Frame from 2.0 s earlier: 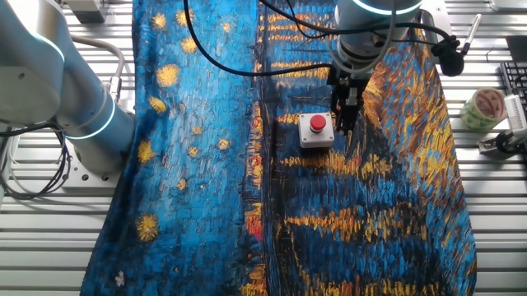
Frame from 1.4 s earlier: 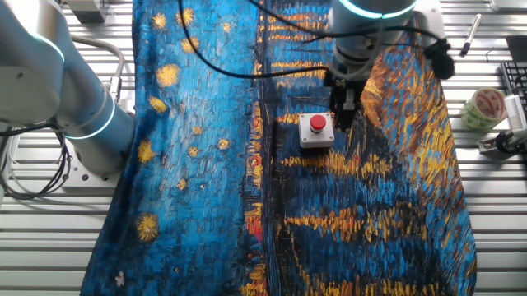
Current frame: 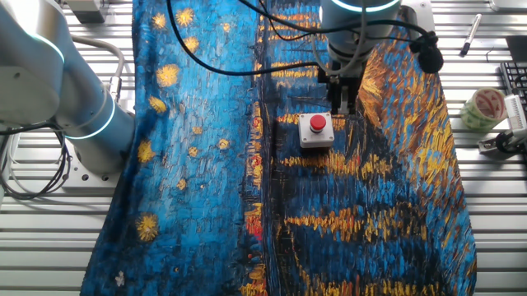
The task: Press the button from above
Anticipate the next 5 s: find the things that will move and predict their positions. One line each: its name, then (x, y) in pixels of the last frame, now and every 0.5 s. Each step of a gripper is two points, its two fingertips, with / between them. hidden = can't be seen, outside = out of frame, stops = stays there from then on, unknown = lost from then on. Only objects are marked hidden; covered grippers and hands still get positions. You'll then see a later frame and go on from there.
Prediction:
gripper: (338, 111)/(338, 111) (331, 111)/(331, 111) (329, 111)/(329, 111) (322, 111)/(322, 111) (322, 111)/(322, 111) (321, 110)/(321, 110) (324, 108)/(324, 108) (322, 110)/(322, 110) (322, 114)/(322, 114) stops

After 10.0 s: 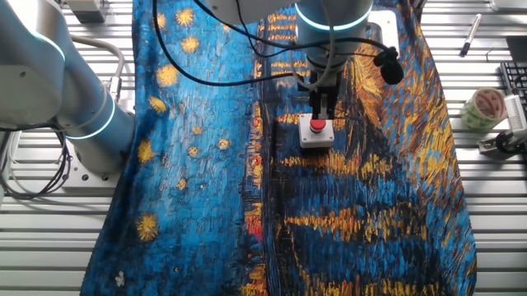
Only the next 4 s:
gripper: (321, 116)/(321, 116) (323, 113)/(323, 113) (324, 108)/(324, 108) (324, 104)/(324, 104) (324, 100)/(324, 100) stops

